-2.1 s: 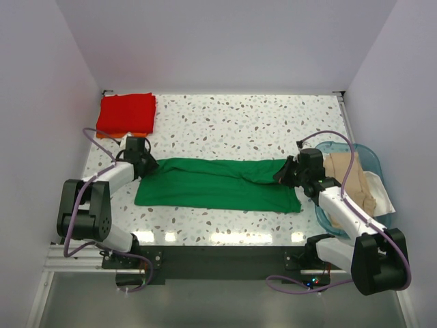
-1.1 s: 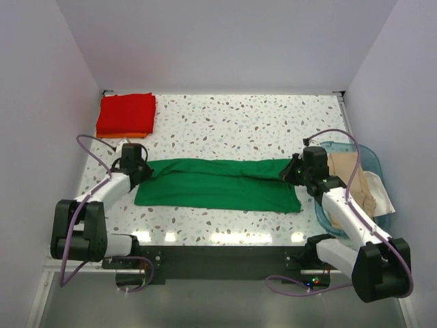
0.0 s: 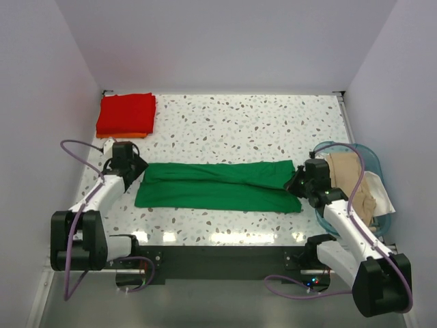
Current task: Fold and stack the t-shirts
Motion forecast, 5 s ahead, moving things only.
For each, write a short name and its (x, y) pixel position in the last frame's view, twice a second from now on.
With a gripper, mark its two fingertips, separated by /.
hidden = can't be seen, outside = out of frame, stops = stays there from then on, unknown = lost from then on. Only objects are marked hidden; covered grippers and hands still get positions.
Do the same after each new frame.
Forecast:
green t-shirt: (220, 187) (220, 187) (220, 187) (219, 186) (218, 181) (217, 172) (217, 176) (217, 181) stops
robot's left gripper: (136, 172)/(143, 164) (141, 175)/(145, 172) (148, 173)/(148, 173) (149, 165)/(149, 165) (146, 145)/(146, 145) (146, 121)/(146, 121) (147, 130)/(147, 130) (143, 143)/(143, 143) (140, 156)/(140, 156) (133, 172)/(141, 163) (142, 156)/(149, 149)
robot's right gripper: (285, 185)/(285, 185) (283, 183)/(283, 183) (282, 183)/(282, 183) (282, 183)/(282, 183) (282, 159)/(282, 159) (282, 125)/(282, 125) (281, 139)/(281, 139) (284, 156)/(284, 156) (282, 171)/(282, 171) (279, 180)/(283, 182) (279, 177)/(285, 180)

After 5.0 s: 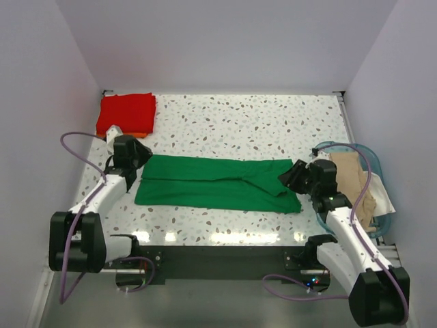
robot's left gripper: (142, 156)/(149, 150) (152, 169)/(158, 165) (159, 163)/(164, 159) (177, 162)/(185, 158) (185, 166)/(192, 163) (186, 168)/(194, 165) (187, 167)/(194, 164) (189, 167)/(196, 164) (191, 169)/(199, 167) (233, 167)/(240, 168) (242, 176)/(249, 178)
robot's right gripper: (279, 177)/(285, 180) (279, 166)/(287, 170) (281, 160)/(289, 164) (261, 169)/(271, 172) (250, 166)/(261, 167) (252, 169)/(253, 169) (251, 172)/(251, 172) (245, 187)/(246, 187) (249, 182)/(255, 183) (265, 182)/(270, 183) (265, 202)/(268, 202)

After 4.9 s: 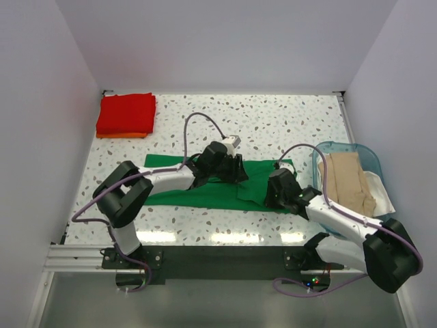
green t-shirt: (218, 184) (218, 184) (218, 184) (218, 182) (219, 176) (224, 176) (225, 175) (225, 175) (231, 164) (233, 159) (234, 159)
robot's left gripper: (240, 176)/(248, 177) (248, 187)/(251, 187) (239, 175)/(248, 178) (196, 187)/(198, 187) (196, 185)/(197, 185) (224, 193)/(229, 191) (227, 173)/(234, 172) (206, 196)/(209, 196) (219, 194)/(224, 193) (225, 182)/(235, 181) (199, 196)/(207, 196)
robot's right gripper: (265, 202)/(268, 202) (267, 195)/(274, 196) (271, 188)/(279, 191) (268, 187)/(275, 190) (264, 170)/(271, 173) (243, 127)/(252, 128) (236, 120)/(253, 120) (238, 136)/(255, 137) (232, 123)/(248, 123) (234, 117)/(253, 117) (257, 171)/(270, 175)

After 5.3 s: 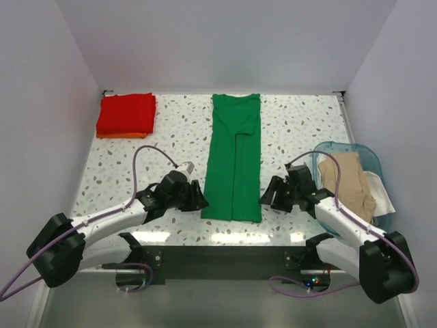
green t-shirt: (234, 159) (234, 159) (234, 159) (234, 162) (234, 163) (234, 152) (234, 144) (233, 140) (233, 138) stops
robot's left gripper: (200, 204)/(208, 204) (200, 212)/(206, 211) (202, 212)/(205, 212) (205, 220)/(205, 220) (213, 208)/(213, 208) (218, 178)/(218, 178) (215, 152)/(215, 152) (212, 146)/(212, 146) (211, 139)/(211, 139) (201, 137)/(211, 133) (215, 135)/(215, 135)
robot's right gripper: (259, 202)/(270, 206) (258, 216)/(265, 220) (255, 220)/(258, 223) (259, 226)/(259, 226) (262, 209)/(262, 210) (253, 175)/(253, 175) (250, 155)/(250, 155) (252, 149)/(252, 149) (254, 139)/(254, 139) (251, 133)/(260, 139) (237, 136)/(243, 138)

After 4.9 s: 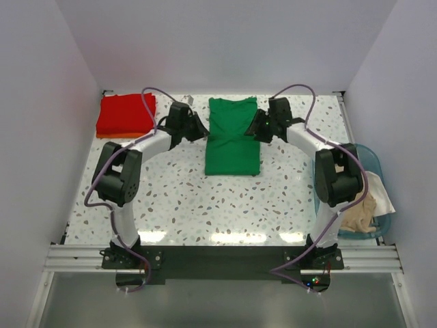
green t-shirt: (233, 137) (233, 137) (232, 138) (226, 151) (222, 165) stops
robot's left gripper: (208, 134)/(209, 134) (219, 137)/(219, 137) (214, 141)/(214, 140) (203, 158)/(203, 158) (198, 161)/(199, 161) (200, 156)/(201, 156) (206, 180)/(207, 179) (200, 197)/(201, 196) (196, 196)/(200, 195) (206, 197)/(207, 197) (205, 201)/(206, 201)
robot's right gripper: (245, 134)/(254, 138) (233, 137)/(237, 139) (233, 138)/(237, 140) (227, 155)/(230, 156) (223, 167)/(229, 168) (228, 137)/(234, 139) (237, 168)/(243, 169) (244, 207)/(249, 209) (247, 206)/(252, 207) (226, 195)/(231, 196) (230, 206)/(234, 206)

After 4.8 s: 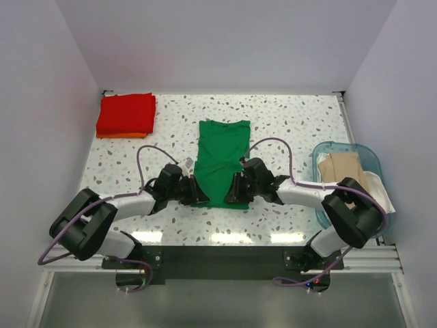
green t-shirt: (222, 165) (222, 166) (223, 167) (223, 167) (223, 167) (224, 174) (227, 178) (227, 172) (226, 165) (226, 159) (225, 154)
robot's left gripper: (207, 199)/(208, 199) (202, 202)/(204, 202) (189, 203)/(196, 201) (189, 207)/(196, 205) (194, 205)/(196, 205) (194, 213)/(194, 213) (199, 218)/(199, 218) (205, 189)/(205, 189) (202, 165)/(202, 165) (203, 136)/(203, 136) (194, 132)/(202, 126)
robot's right gripper: (224, 200)/(228, 201) (239, 209)/(243, 210) (250, 209)/(256, 211) (246, 208)/(252, 210) (244, 206)/(248, 208) (250, 211)/(250, 211) (258, 218)/(259, 218) (258, 192)/(258, 192) (252, 165)/(252, 166) (249, 135)/(249, 135) (245, 129)/(255, 136)

